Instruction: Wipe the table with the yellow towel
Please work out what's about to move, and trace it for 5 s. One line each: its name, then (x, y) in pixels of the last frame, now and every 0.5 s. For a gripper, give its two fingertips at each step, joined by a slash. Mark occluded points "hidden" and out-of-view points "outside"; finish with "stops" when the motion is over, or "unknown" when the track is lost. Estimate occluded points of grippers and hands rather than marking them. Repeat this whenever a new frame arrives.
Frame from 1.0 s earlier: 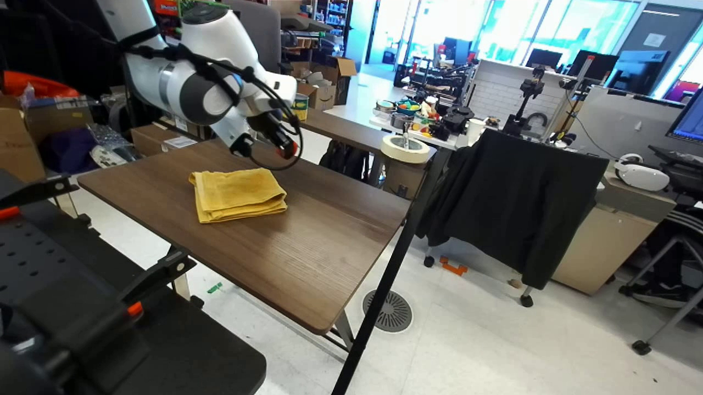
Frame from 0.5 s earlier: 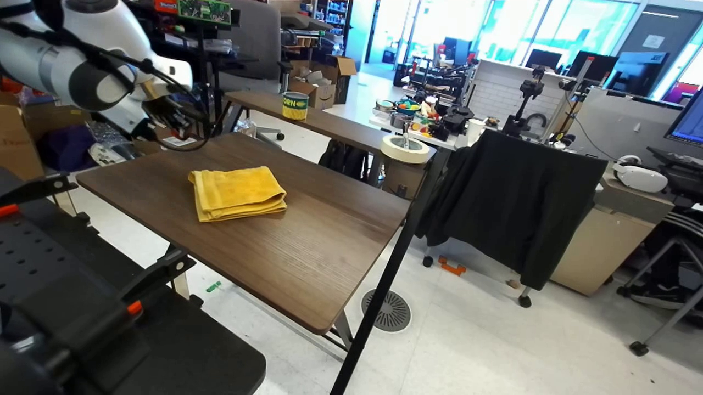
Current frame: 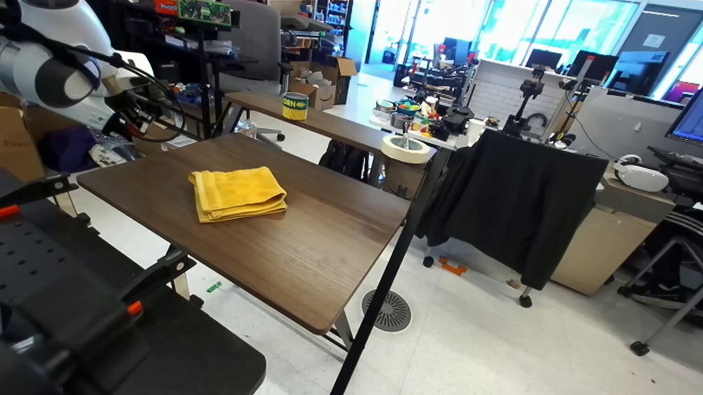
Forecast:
red ball: (132, 128) (173, 140) (201, 156) (204, 157) (204, 157) hidden hidden (204, 157) stops
yellow towel: (237, 194) (237, 194) (237, 194) (237, 194) (237, 194) (237, 194) (250, 200) (266, 206) (276, 205) (290, 203) (313, 206)
gripper: (143, 132)/(132, 128) (186, 142)/(176, 139) (213, 164)/(199, 160) (227, 147)/(196, 139) (260, 154)/(228, 147) (248, 202)/(216, 192) (254, 208)/(222, 197) (279, 220)/(249, 207) (279, 220)/(249, 206) (272, 205)/(244, 192) (320, 225)/(298, 210)

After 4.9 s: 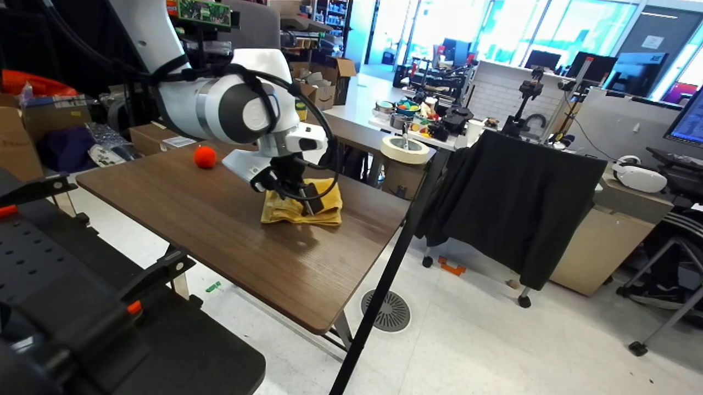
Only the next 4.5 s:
yellow towel: (303, 202) (368, 227) (326, 196) (289, 181) (265, 192) (241, 205) (225, 215) (230, 216) (235, 217) (238, 217)
gripper: (310, 222)/(287, 208) (375, 249)/(356, 231) (330, 220)/(314, 203) (289, 201)/(273, 186) (327, 234)/(307, 220) (287, 239)/(261, 227) (233, 246)/(200, 235) (275, 284)/(242, 270) (283, 268)/(252, 254) (245, 226)/(216, 214)

